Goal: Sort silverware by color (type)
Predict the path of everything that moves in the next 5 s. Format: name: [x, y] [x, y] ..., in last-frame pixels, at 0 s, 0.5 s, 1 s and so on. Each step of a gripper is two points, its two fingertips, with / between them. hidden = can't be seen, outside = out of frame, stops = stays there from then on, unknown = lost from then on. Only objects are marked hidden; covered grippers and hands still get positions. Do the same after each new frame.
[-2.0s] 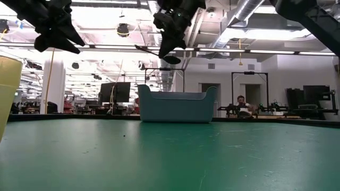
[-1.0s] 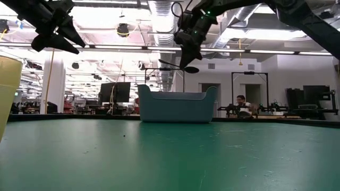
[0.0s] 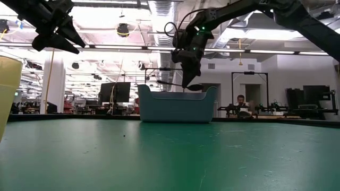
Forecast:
black spoon: [182, 85] [182, 92] [182, 94] [182, 95] hidden hidden [177, 105] [177, 105] [176, 105] hidden hidden
robot's right gripper: [182, 86]/[182, 87] [182, 94]/[183, 94] [182, 97]/[182, 97] [181, 97]/[181, 97] [185, 109]/[185, 109] [179, 106]/[179, 106] [178, 106]/[178, 106] [177, 105]/[177, 105] [178, 112]/[178, 112] [179, 113]/[180, 114] [173, 96]/[176, 98]

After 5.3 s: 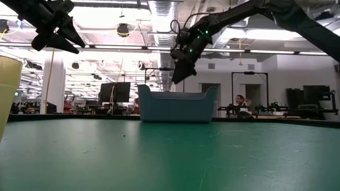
robot's left gripper: [79, 53]/[84, 48] [79, 53]/[84, 48] [88, 44]/[92, 37] [94, 35]/[97, 26] [91, 23]/[94, 13] [83, 15]/[85, 5] [95, 23]/[95, 11] [96, 35]/[96, 23] [93, 39]/[92, 27] [89, 37]/[88, 25] [87, 35]/[83, 22]
robot's right gripper: [171, 82]/[173, 84] [174, 56]/[175, 60] [187, 13]/[187, 18] outside outside outside outside/[257, 6] [257, 21]/[254, 30] [256, 35]/[253, 44] [255, 36]/[253, 45] [255, 40]/[253, 48]

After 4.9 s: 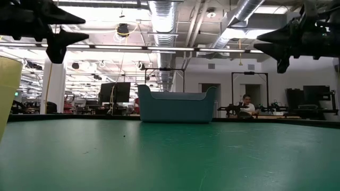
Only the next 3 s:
robot's left gripper: [89, 36]/[86, 24] [77, 41]/[67, 29] [87, 51]/[83, 42] stops
robot's right gripper: [255, 38]/[253, 47] [254, 55]/[253, 63] [258, 78]/[258, 85] stops

